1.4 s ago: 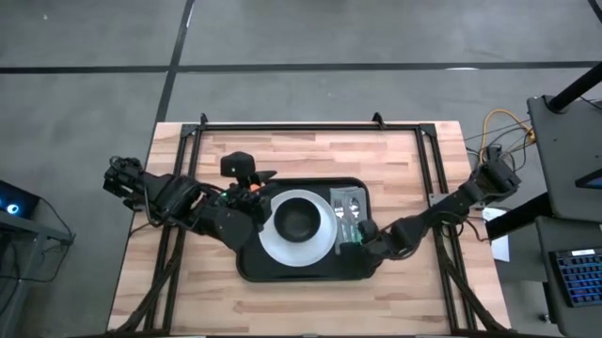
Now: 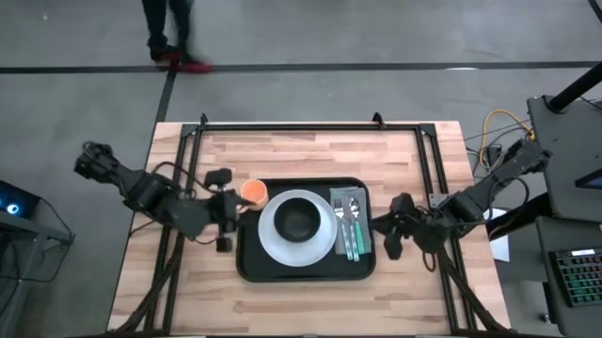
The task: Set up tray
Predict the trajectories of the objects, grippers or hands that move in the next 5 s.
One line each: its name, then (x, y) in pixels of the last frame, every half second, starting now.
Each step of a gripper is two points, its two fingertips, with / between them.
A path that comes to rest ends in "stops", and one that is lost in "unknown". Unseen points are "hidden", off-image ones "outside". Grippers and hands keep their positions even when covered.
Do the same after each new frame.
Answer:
robot's left gripper: (256, 203)/(257, 213) (254, 204)/(253, 213) (242, 201)/(242, 210) (243, 204)/(243, 212) (239, 220)/(237, 228) (226, 222)/(222, 230) (220, 220)/(215, 228) (219, 222)/(214, 230) (226, 227)/(222, 235) stops
robot's right gripper: (368, 225)/(369, 222) (373, 216)/(374, 213) (373, 215)/(374, 211) (367, 218)/(368, 213) (366, 218)/(367, 214) (358, 226)/(359, 221) (354, 237)/(354, 233) (354, 237)/(354, 233) (368, 250)/(367, 246) (399, 246)/(397, 241) (413, 250)/(410, 246)

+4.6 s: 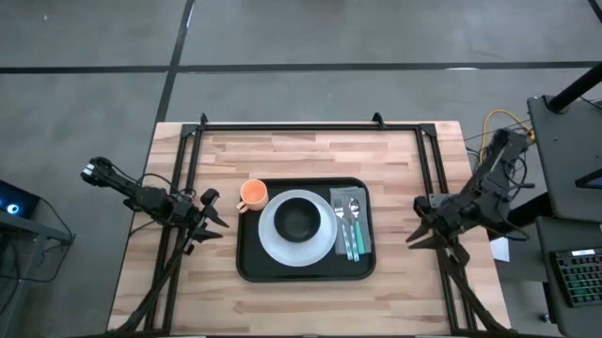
robot's right gripper: (407, 247)/(405, 243) (413, 247)/(411, 244) (413, 243)/(411, 239) (414, 244)/(411, 240) (438, 270)/(434, 267) (427, 272)/(423, 269) stops

